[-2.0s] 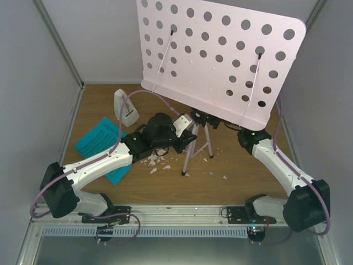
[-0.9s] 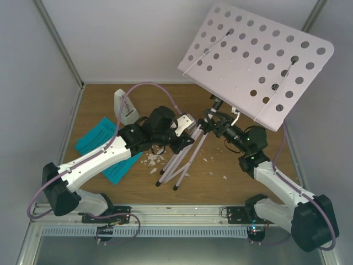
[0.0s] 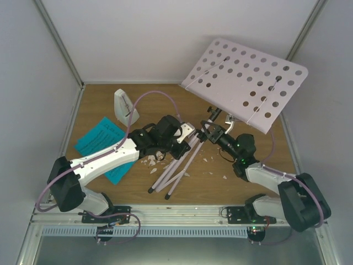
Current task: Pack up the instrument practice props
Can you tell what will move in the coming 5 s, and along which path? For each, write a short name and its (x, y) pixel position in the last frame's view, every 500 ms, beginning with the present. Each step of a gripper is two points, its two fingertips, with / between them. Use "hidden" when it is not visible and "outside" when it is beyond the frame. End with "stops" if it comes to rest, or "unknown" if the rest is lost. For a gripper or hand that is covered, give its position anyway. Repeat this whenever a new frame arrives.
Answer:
pink perforated music stand: (235, 97) (227, 109) (221, 119) (212, 125) (206, 128) stops
robot's left gripper: (187, 145)/(189, 147) (186, 148)/(188, 150) (185, 152)/(187, 154) (184, 149)/(186, 151) (182, 140)/(184, 141) (184, 131)/(193, 136) (171, 139)/(186, 148) (168, 156)/(185, 166) (167, 156)/(186, 165) (160, 156)/(179, 165) (161, 159)/(179, 169)
robot's right gripper: (202, 122)/(203, 122) (200, 128)/(201, 129) (199, 135)/(200, 136) (200, 141)/(203, 145) (207, 137)/(213, 140) (216, 134)/(230, 136) (219, 132)/(235, 134) (220, 133)/(236, 135) (221, 135)/(236, 138) stops

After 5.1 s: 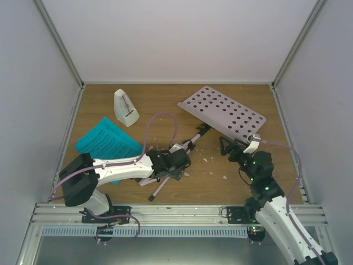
robot's left gripper: (160, 159)/(179, 169) (159, 156)/(177, 166) (160, 160)/(178, 170) (157, 163)/(174, 173) (163, 165)/(172, 171) (163, 160)/(181, 171) (157, 165)/(174, 174) (157, 170)/(169, 176) (161, 171)/(171, 177) (165, 145)/(183, 152) (94, 121)/(111, 114)
robot's right gripper: (221, 137)/(235, 140) (220, 140)/(234, 143) (221, 140)/(234, 143) (221, 141)/(233, 145) (221, 141)/(234, 145) (221, 141)/(234, 145) (221, 141)/(234, 145) (221, 142)/(234, 145) (221, 142)/(234, 145) (222, 121)/(240, 121) (273, 112)/(291, 122)

